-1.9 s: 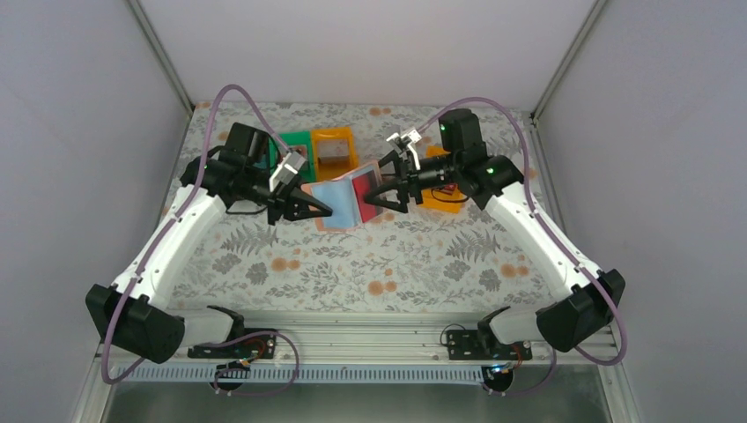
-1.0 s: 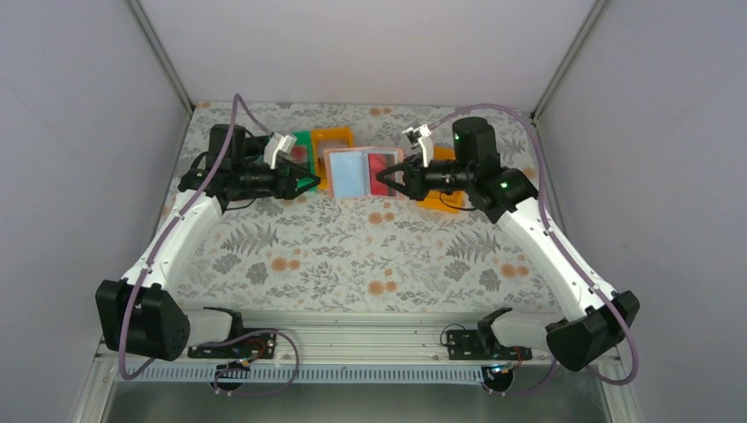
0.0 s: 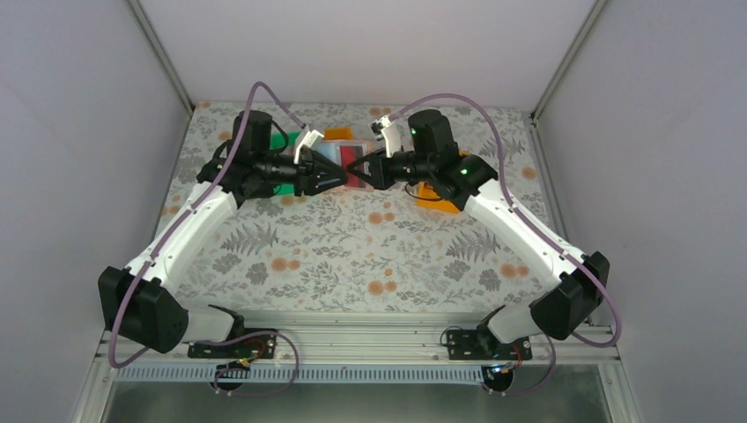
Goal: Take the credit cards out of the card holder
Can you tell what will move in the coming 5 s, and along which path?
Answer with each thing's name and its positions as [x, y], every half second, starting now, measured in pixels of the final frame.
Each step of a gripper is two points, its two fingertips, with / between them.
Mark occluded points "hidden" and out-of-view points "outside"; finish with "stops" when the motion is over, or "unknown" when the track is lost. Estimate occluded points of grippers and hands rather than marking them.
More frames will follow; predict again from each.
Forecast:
pink card holder with blue sleeves: [347, 164] [343, 165] [342, 165] [338, 158] [335, 152] [336, 159] [338, 167] [337, 171] [338, 174] [344, 177] [343, 179]
red credit card: [355, 165] [351, 166] [354, 167] [350, 160] [347, 153] [349, 160] [350, 171] [348, 175] [350, 177] stops
robot's left gripper: [345, 173]/[347, 179] [340, 167]/[341, 173] [343, 169]/[344, 171] [343, 159]/[343, 159] [341, 153]/[342, 154] [339, 161]/[339, 161] [337, 173]/[337, 173] [335, 174]/[335, 174] [335, 177]/[335, 177] [336, 179]/[336, 180] [338, 171]/[339, 176]
robot's right gripper: [347, 168]/[349, 167] [345, 169]/[347, 168] [346, 170]/[347, 169] [345, 159]/[347, 159] [342, 153]/[344, 153] [339, 160]/[345, 158] [354, 170]/[360, 163] [360, 174]/[362, 170] [364, 174]/[364, 173] stops

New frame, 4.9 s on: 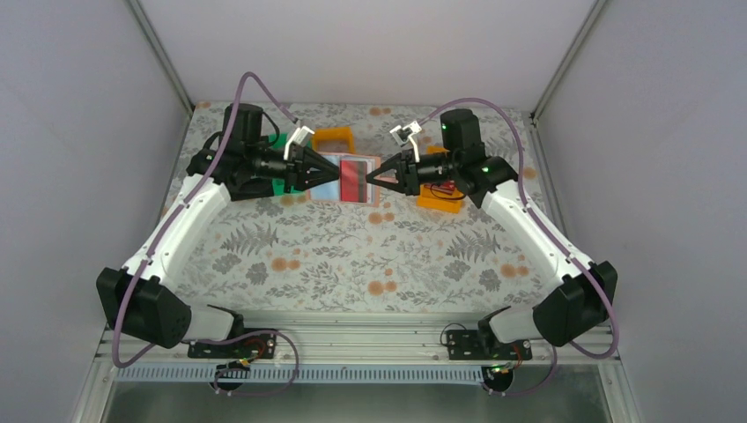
pink card holder with blue sleeves: [343, 179] [344, 180] [347, 180] [349, 181] [346, 180] [345, 180] [345, 180] [351, 183] stops
robot's left gripper: [338, 171]/[339, 175] [345, 176]/[346, 181] [344, 180]/[344, 180] [343, 182]/[343, 184] [340, 184]/[340, 184] [339, 181]/[338, 183] [340, 179]/[340, 180] [335, 178]/[335, 178] [333, 179]/[333, 179] [343, 183]/[342, 188] [344, 186]/[343, 189]

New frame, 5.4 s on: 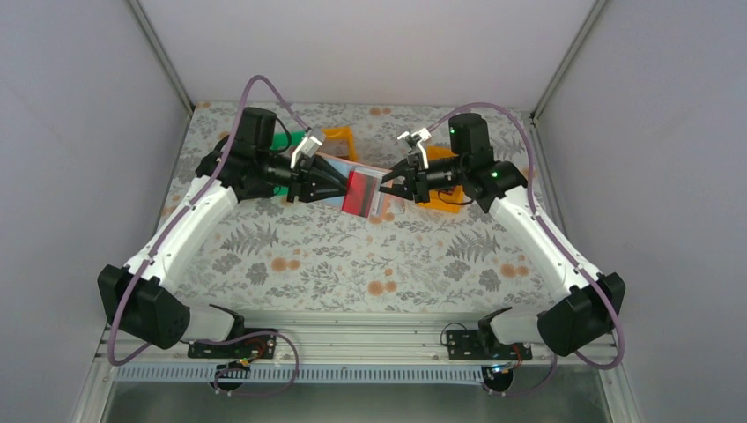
pink card holder with blue sleeves: [354, 186] [353, 185] [353, 185] [357, 189] [362, 193] [352, 230] [351, 251] stops
red credit card: [360, 194] [360, 194] [363, 193] [348, 179] [333, 165] [339, 155] hidden [331, 129] [336, 129] [344, 129] [351, 130]
robot's left gripper: [348, 185]/[347, 190] [349, 184]/[348, 186] [351, 182]/[351, 182] [336, 170]/[336, 170] [326, 161]/[326, 161] [326, 137]/[326, 137] [350, 159]/[350, 159] [335, 154]/[335, 155] [351, 141]/[351, 141] [358, 141]/[358, 141] [359, 142]/[359, 142]
robot's right gripper: [373, 186]/[373, 185] [373, 185]/[373, 184] [373, 185]/[373, 184] [380, 183]/[380, 182] [383, 185]/[383, 184] [366, 230]/[366, 230] [361, 241]/[371, 242] [385, 154]/[409, 156] [374, 116]/[383, 124] [361, 118]/[363, 122] [362, 125]/[362, 125]

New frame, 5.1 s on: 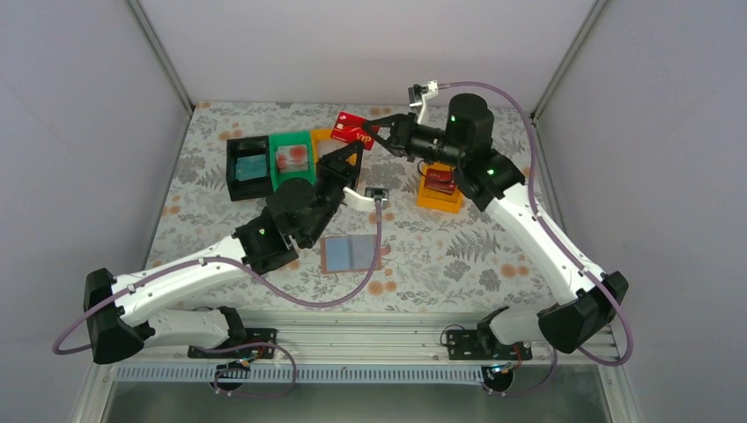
red credit card: [354, 130] [418, 157] [441, 180] [441, 177] [441, 176] [441, 176] [441, 177] [442, 178] [444, 180] hidden [444, 180]
robot's left gripper: [360, 142]/[360, 146] [336, 145]/[348, 186] [307, 167]/[327, 201] [304, 172]/[325, 205] [304, 174]/[324, 206] [304, 174]/[325, 207] [304, 174]/[324, 207] [304, 174]/[324, 207] [308, 186]/[328, 217] [304, 211]/[326, 236] [298, 227]/[326, 233]
robot's right gripper: [362, 126]/[363, 126] [428, 161]/[429, 161] [452, 169]/[452, 169] [441, 164]/[442, 164] [437, 167]/[437, 167] [440, 162]/[441, 162] [443, 164]/[445, 165] [444, 161]/[454, 164] [445, 152]/[463, 156] [369, 195]/[387, 194] [351, 247]/[372, 245]

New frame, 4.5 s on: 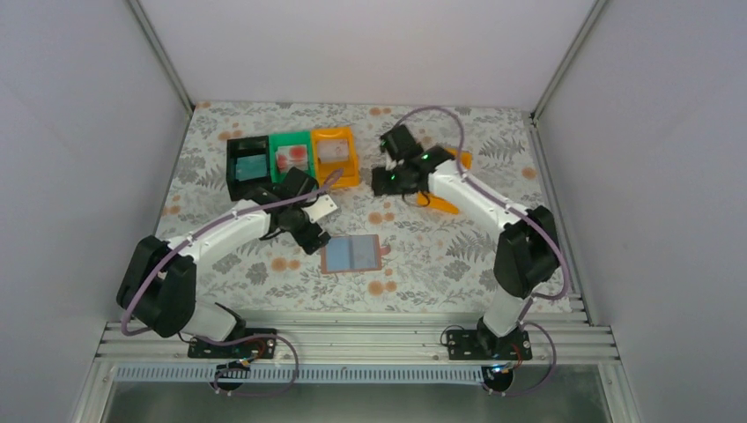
pink card holder with blue sleeves: [351, 254] [351, 254] [344, 254] [342, 253] [345, 232] [351, 169] [357, 147] [362, 152] stops
robot's left gripper: [306, 216]/[326, 242] [299, 219]/[327, 227] [310, 244]/[334, 242] [323, 245]/[338, 245] [336, 238]/[337, 238] [341, 152]/[342, 153] [342, 131]/[342, 133] [343, 140]/[343, 142] stops
robot's right gripper: [374, 185]/[392, 184] [349, 243]/[370, 241] [359, 256]/[371, 256] [352, 254]/[363, 254] [352, 235]/[366, 236] [364, 161]/[383, 145] [395, 166]/[413, 126] [389, 160]/[401, 127] [374, 162]/[375, 152] [373, 177]/[378, 143] [400, 158]/[403, 149]

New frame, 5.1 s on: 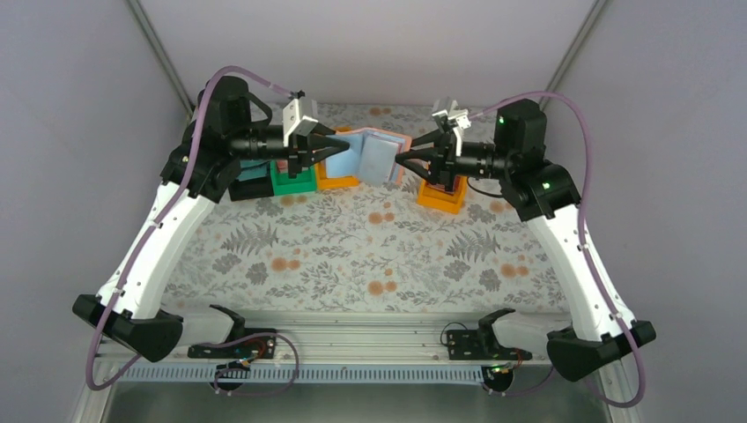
pink card holder with blue sleeves: [365, 155] [366, 157] [381, 156] [394, 158] [375, 163] [365, 160] [356, 157] [354, 158] [353, 159] [353, 160] [358, 165]
white patterned credit card: hidden [375, 161] hidden hidden hidden hidden [366, 160] [365, 162] [364, 165] stops
robot's left gripper: [348, 141]/[348, 143] [350, 145]/[351, 147] [347, 131]/[352, 144] [332, 122]/[345, 138] [351, 153]/[356, 161] [353, 156]/[356, 162] [354, 158]/[354, 159] [350, 152]/[350, 152] [351, 162]/[351, 162] [345, 163]/[345, 163] [344, 170]/[344, 170]
robot's right gripper: [397, 157]/[400, 149] [390, 157]/[395, 144] [385, 151]/[386, 149] [406, 173]/[408, 173] [377, 157]/[378, 157] [367, 156]/[367, 155] [365, 156]/[365, 154] [358, 149]/[359, 148] [359, 166]/[361, 158] [369, 172]/[370, 168] [378, 175]/[378, 174]

